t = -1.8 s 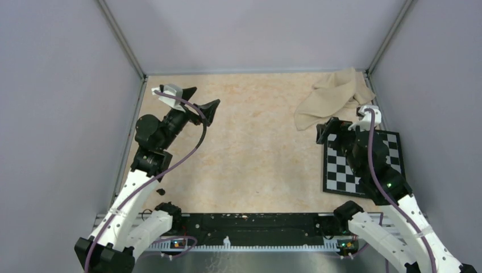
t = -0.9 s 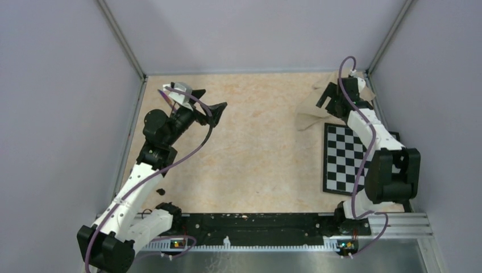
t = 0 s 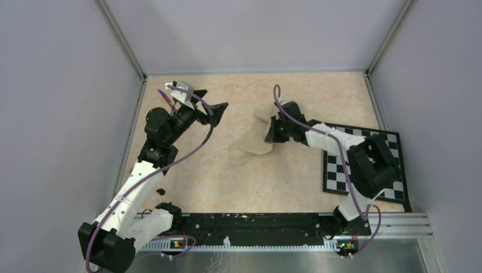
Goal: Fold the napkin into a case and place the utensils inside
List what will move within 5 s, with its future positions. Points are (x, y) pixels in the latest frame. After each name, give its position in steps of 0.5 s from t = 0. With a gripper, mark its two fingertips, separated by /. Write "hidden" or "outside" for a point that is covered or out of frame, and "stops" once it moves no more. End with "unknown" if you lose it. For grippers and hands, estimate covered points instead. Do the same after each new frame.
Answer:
beige cloth napkin: (260, 136) (253, 151) (248, 158) (248, 138) (248, 119) (248, 99) (238, 119) (223, 162) (222, 166) (222, 166) (228, 147)
robot's left gripper: (208, 91)/(227, 102) (207, 91)/(227, 102) (222, 100)/(240, 104) (234, 133)/(249, 133) (242, 133)/(242, 133) (225, 80)/(225, 80) (208, 86)/(208, 86) (206, 113)/(214, 113) (205, 143)/(224, 139) (218, 162)/(237, 156) (218, 141)/(235, 134)
robot's right gripper: (267, 139)/(267, 139) (257, 175)/(258, 175) (266, 149)/(279, 151) (269, 141)/(278, 145) (269, 132)/(269, 132) (276, 76)/(276, 76) (286, 86)/(286, 86) (281, 110)/(289, 110) (270, 138)/(278, 139) (256, 139)/(262, 139) (281, 144)/(285, 145)

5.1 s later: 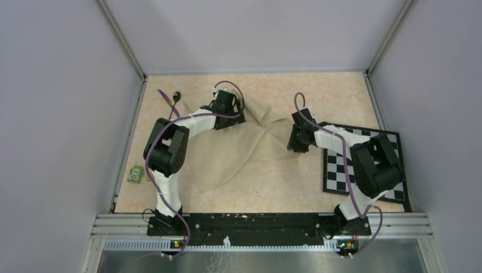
beige cloth napkin: (230, 140) (232, 135) (233, 134) (233, 133) (234, 133) (234, 133) (234, 135) (234, 136) (235, 145) (241, 157) (244, 156)
robot's left gripper: (225, 126)/(243, 121) (209, 128)/(228, 124) (197, 168)/(215, 157) (196, 178)/(213, 165) (195, 185)/(210, 170) (194, 189)/(205, 176) (196, 185)/(201, 178) (191, 156)/(191, 156) (142, 115)/(142, 115) (180, 83)/(180, 83) (192, 95)/(204, 89)
robot's right gripper: (289, 149)/(294, 150) (292, 136)/(305, 140) (292, 153)/(301, 157) (295, 155)/(304, 159) (299, 158)/(301, 160) (303, 153)/(304, 153) (304, 157)/(304, 157) (299, 133)/(299, 133) (324, 108)/(325, 108) (308, 82)/(308, 82) (301, 90)/(309, 93)

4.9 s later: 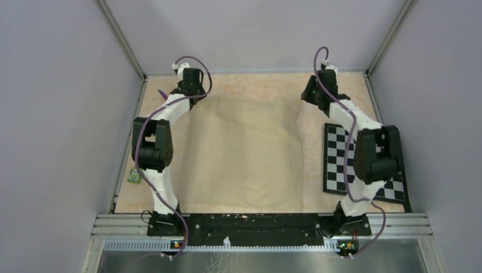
beige cloth napkin: (244, 156) (243, 158) (242, 158) (248, 151) (252, 147) (252, 148) (254, 149) (261, 149) (260, 149) (257, 148) (253, 148)
robot's left gripper: (194, 97)/(201, 93) (201, 115)/(217, 107) (206, 136)/(221, 129) (209, 141)/(223, 132) (221, 141)/(236, 133) (220, 149)/(235, 140) (216, 149)/(232, 141) (219, 146)/(236, 143) (228, 159)/(242, 154) (219, 161)/(233, 153) (208, 160)/(225, 154)
robot's right gripper: (303, 94)/(308, 96) (275, 114)/(284, 116) (277, 118)/(286, 121) (284, 111)/(292, 114) (281, 116)/(290, 119) (270, 156)/(279, 158) (274, 160)/(283, 162) (282, 162)/(293, 163) (281, 161)/(295, 162) (268, 166)/(281, 166) (283, 165)/(304, 167)

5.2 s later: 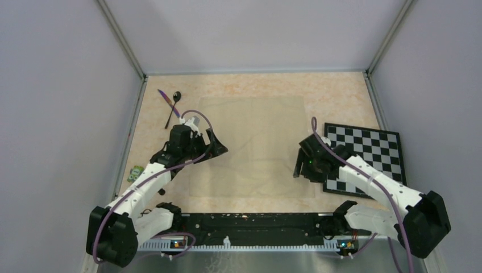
beige cloth napkin: (252, 148) (252, 148) (252, 148) (252, 148) (252, 148) (252, 148) (252, 148) (252, 144) (239, 132) (236, 136) (244, 144)
robot's left gripper: (211, 155)/(226, 149) (212, 155)/(227, 151) (212, 156)/(227, 152) (211, 157)/(227, 153) (196, 180)/(212, 168) (188, 195)/(194, 187) (192, 202)/(198, 192) (197, 191)/(197, 191) (179, 127)/(179, 127) (128, 98)/(128, 98) (190, 79)/(190, 79)
robot's right gripper: (296, 176)/(311, 180) (307, 193)/(316, 198) (308, 194)/(315, 198) (311, 195)/(311, 195) (309, 187)/(309, 187) (307, 185)/(307, 185) (308, 185)/(308, 185) (309, 183)/(309, 183) (306, 131)/(306, 131) (355, 99)/(355, 99) (319, 89)/(319, 89)

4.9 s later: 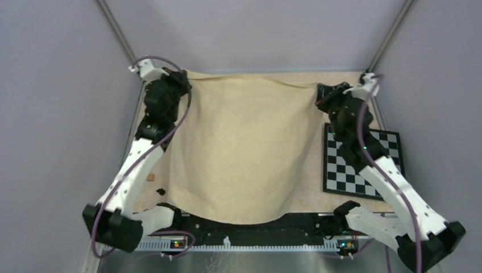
beige cloth napkin: (242, 146) (256, 127) (255, 130) (256, 137) (256, 140) (256, 141) (255, 142) stops
robot's left gripper: (183, 71)/(183, 71) (205, 90)/(205, 90) (209, 101)/(209, 101) (209, 149)/(209, 149) (206, 154)/(206, 154) (202, 162)/(202, 162) (203, 165)/(203, 165) (203, 166)/(203, 166) (202, 166)/(202, 166) (202, 171)/(202, 171) (202, 171)/(202, 171)
robot's right gripper: (322, 84)/(322, 84) (306, 85)/(306, 85) (300, 103)/(300, 103) (306, 144)/(306, 144) (308, 151)/(309, 151) (309, 156)/(309, 157) (309, 158)/(310, 158) (310, 159)/(310, 159) (311, 156)/(311, 156) (309, 158)/(310, 158) (310, 162)/(310, 162)

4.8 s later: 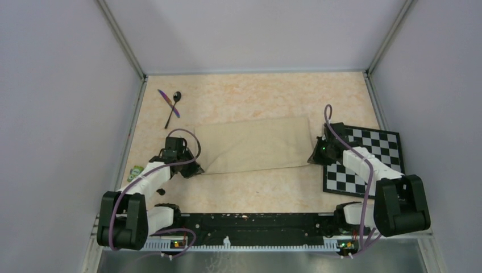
robot's left gripper: (202, 171)/(202, 171) (198, 173)/(205, 168) (196, 164)/(210, 154) (197, 169)/(211, 158) (200, 134)/(214, 123) (200, 131)/(212, 119) (199, 127)/(212, 115) (201, 124)/(213, 113) (197, 121)/(211, 111) (213, 145)/(229, 138) (205, 159)/(222, 152)
robot's right gripper: (310, 161)/(310, 161) (307, 161)/(312, 163) (299, 148)/(309, 152) (298, 157)/(308, 161) (284, 118)/(294, 124) (286, 116)/(295, 122) (289, 109)/(298, 116) (291, 111)/(299, 118) (289, 110)/(301, 115) (285, 143)/(296, 147) (290, 146)/(302, 150)

